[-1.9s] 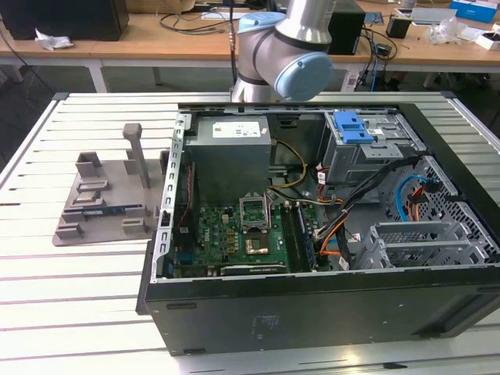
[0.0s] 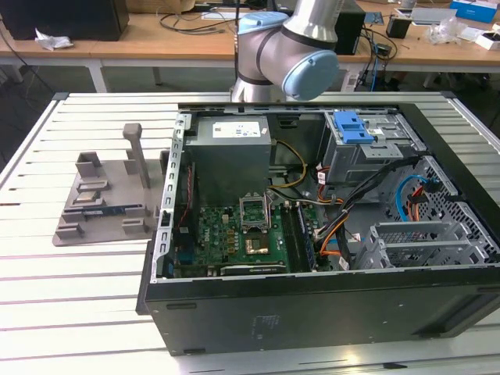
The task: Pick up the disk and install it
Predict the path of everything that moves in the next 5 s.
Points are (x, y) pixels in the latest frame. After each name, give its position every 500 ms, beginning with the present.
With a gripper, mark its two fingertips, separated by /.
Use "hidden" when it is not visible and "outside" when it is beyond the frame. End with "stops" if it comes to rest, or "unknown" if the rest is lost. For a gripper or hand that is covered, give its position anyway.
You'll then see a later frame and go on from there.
hard disk in blue caddy: hidden hidden hidden hidden (151, 0) (159, 1) (173, 4) (201, 8) (228, 13) (256, 17) (264, 32)
gripper: outside outside outside outside outside outside outside outside outside outside outside/(257, 1)

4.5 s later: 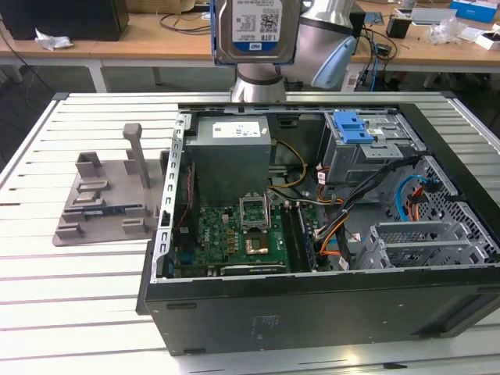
hard disk in blue caddy: (256, 17) (264, 32) (271, 46) (279, 61) (286, 75) (291, 88) (296, 100) (301, 112) (322, 123) (348, 133) (373, 144)
gripper: outside outside/(257, 1) (258, 12)/(262, 23) (262, 27)/(267, 39) (271, 47)/(276, 61) (275, 58)/(281, 73) (278, 69)/(285, 84) (284, 85)/(291, 103) (300, 115)/(308, 136) (323, 118)/(332, 139) (361, 126)/(373, 146)

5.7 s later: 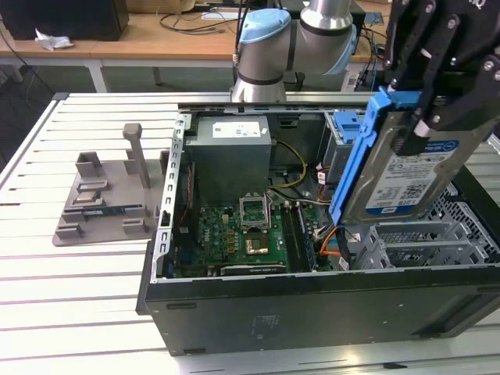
hard disk in blue caddy: (408, 159) (431, 166) (447, 173) (458, 176) (465, 178) (465, 178) (462, 182) (452, 184) (449, 188) (445, 192) (442, 197)
gripper: (401, 135)/(415, 154) (419, 140)/(433, 160) (439, 149)/(453, 168) (455, 153)/(470, 172) (458, 153)/(473, 172) (458, 153)/(473, 172) (453, 159)/(467, 178) (444, 158)/(458, 176) (439, 164)/(452, 182) (437, 165)/(450, 183) (436, 168)/(449, 186)

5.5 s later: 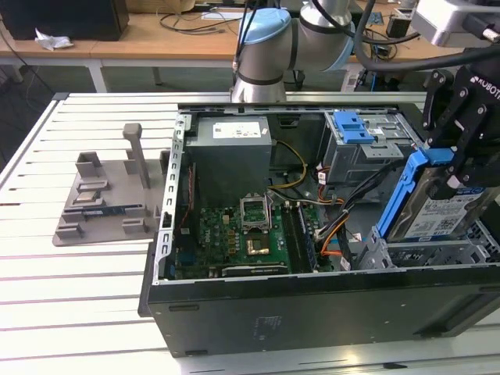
hard disk in blue caddy: (438, 202) (435, 205) (425, 223) (409, 250) stops
gripper: (430, 177)/(442, 195) (427, 181)/(438, 200) (426, 182)/(438, 200) (425, 180)/(440, 203) (426, 183)/(438, 201) (431, 191)/(432, 192) (431, 192)/(431, 192) (431, 192)/(431, 193) (431, 192)/(431, 193) (434, 192)/(434, 193) (439, 192)/(439, 193)

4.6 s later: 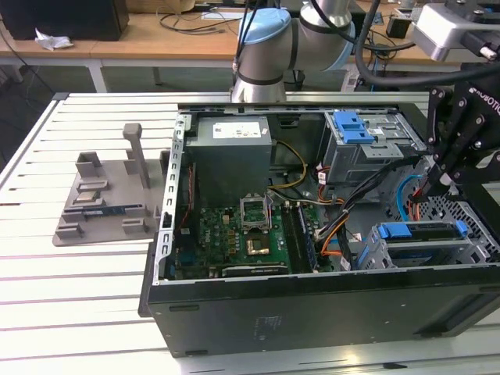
gripper: (435, 192)/(435, 193) (440, 192)/(440, 193) (448, 192)/(449, 193) (455, 193)/(456, 193) (457, 198)/(457, 198) (461, 200)/(462, 200) (463, 201)/(463, 201) (463, 201)/(464, 201) (457, 192)/(470, 210) (468, 189)/(481, 206) (471, 180)/(483, 196)

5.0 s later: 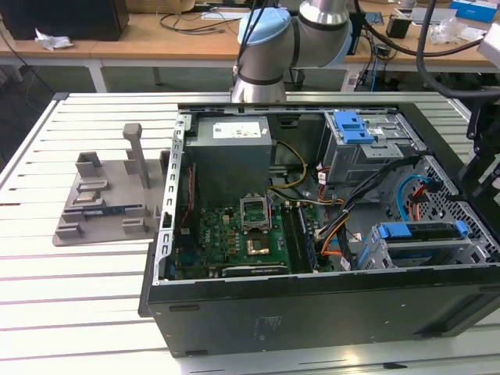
black power connector with red wires: (431, 187) (431, 187) (431, 187) (431, 187) (431, 187) (431, 187) (432, 187) (435, 187) (436, 191) (438, 197) (444, 207)
gripper: (471, 180)/(483, 196) (472, 172)/(485, 187) (473, 165)/(485, 179) (458, 162)/(470, 176) (443, 168)/(454, 181) (437, 175)/(447, 189) (434, 179)/(444, 193) (436, 181)/(443, 191) (438, 185)/(440, 188) (444, 194)/(446, 197) (450, 203)/(453, 207)

